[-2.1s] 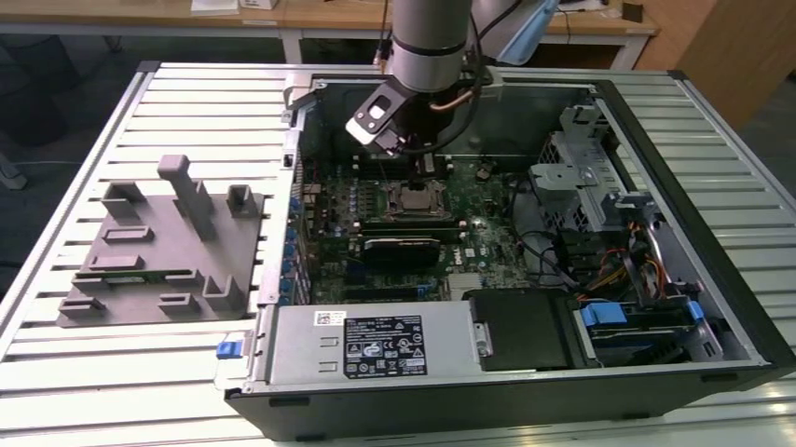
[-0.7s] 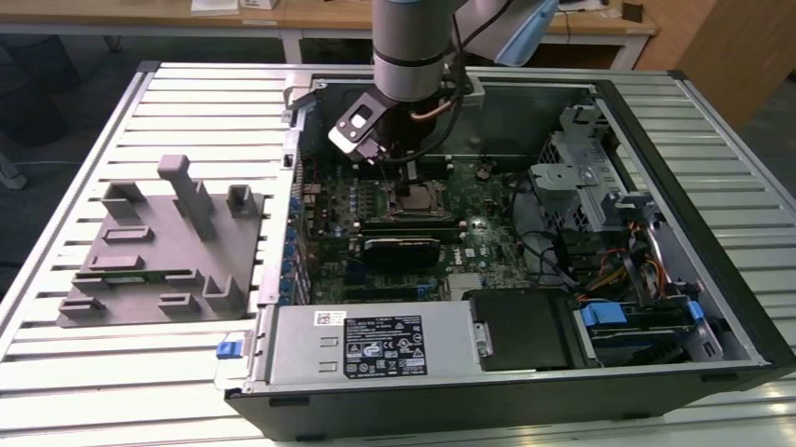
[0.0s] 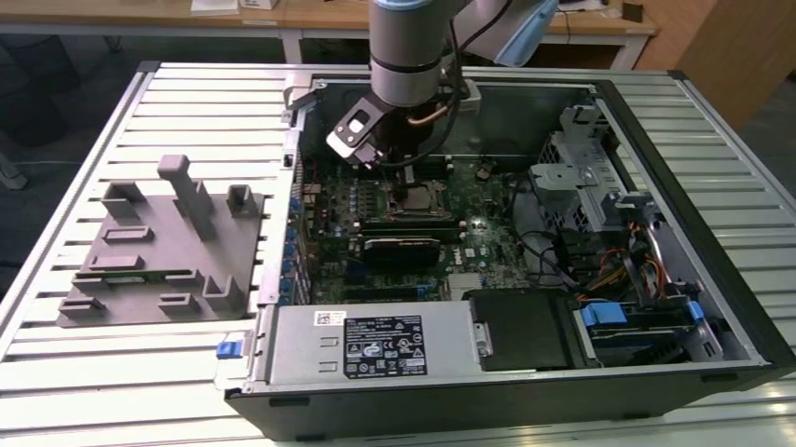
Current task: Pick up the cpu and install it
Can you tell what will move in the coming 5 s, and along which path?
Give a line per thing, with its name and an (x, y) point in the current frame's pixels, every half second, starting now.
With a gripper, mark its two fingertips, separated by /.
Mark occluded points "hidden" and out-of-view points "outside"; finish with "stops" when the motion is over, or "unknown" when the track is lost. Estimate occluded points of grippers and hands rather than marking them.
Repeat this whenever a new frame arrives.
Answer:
thin metal CPU socket lever: (389, 201) (390, 202) (390, 201) (389, 195) (388, 189) (387, 186) (386, 184) (386, 182) stops

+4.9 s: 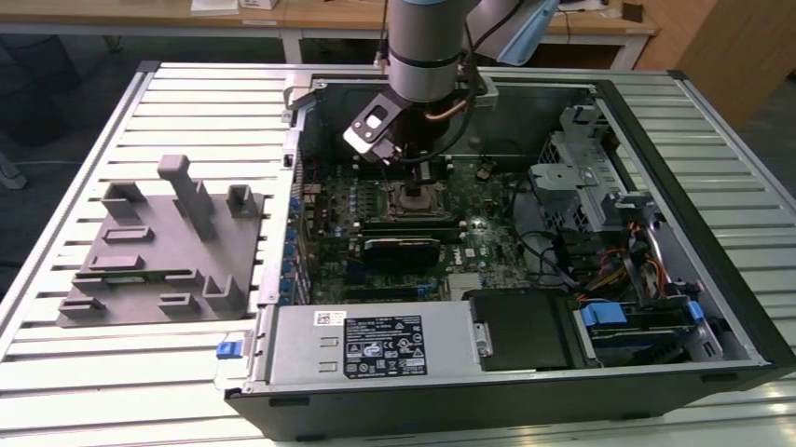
gripper: (412, 199)/(412, 199) (413, 199)/(413, 199) (413, 199)/(413, 199) (414, 195)/(414, 195) (414, 188)/(414, 188) (415, 181)/(415, 180) (416, 174)/(416, 174) stops

